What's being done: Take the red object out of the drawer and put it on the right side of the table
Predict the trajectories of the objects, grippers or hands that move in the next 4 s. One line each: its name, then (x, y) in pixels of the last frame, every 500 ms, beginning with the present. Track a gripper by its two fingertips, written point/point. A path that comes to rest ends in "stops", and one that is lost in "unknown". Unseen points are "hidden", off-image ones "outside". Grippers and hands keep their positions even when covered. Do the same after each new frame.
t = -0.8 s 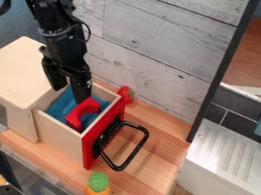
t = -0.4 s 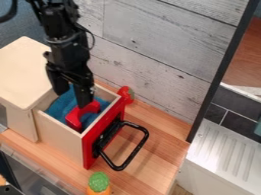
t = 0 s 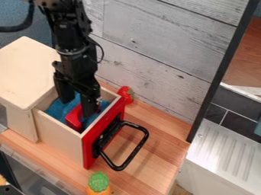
red arch block: (82, 113) (82, 113) (82, 113) (81, 114) (87, 106) (107, 111) (137, 129) (159, 137) (172, 146)
black robot gripper: (67, 101)/(90, 116) (69, 103)/(88, 117) (70, 105)/(87, 118) (73, 108)/(82, 116) (79, 98)/(86, 105) (97, 101)/(103, 108) (130, 120)/(136, 126) (157, 120)/(159, 129) (169, 112)/(166, 125)

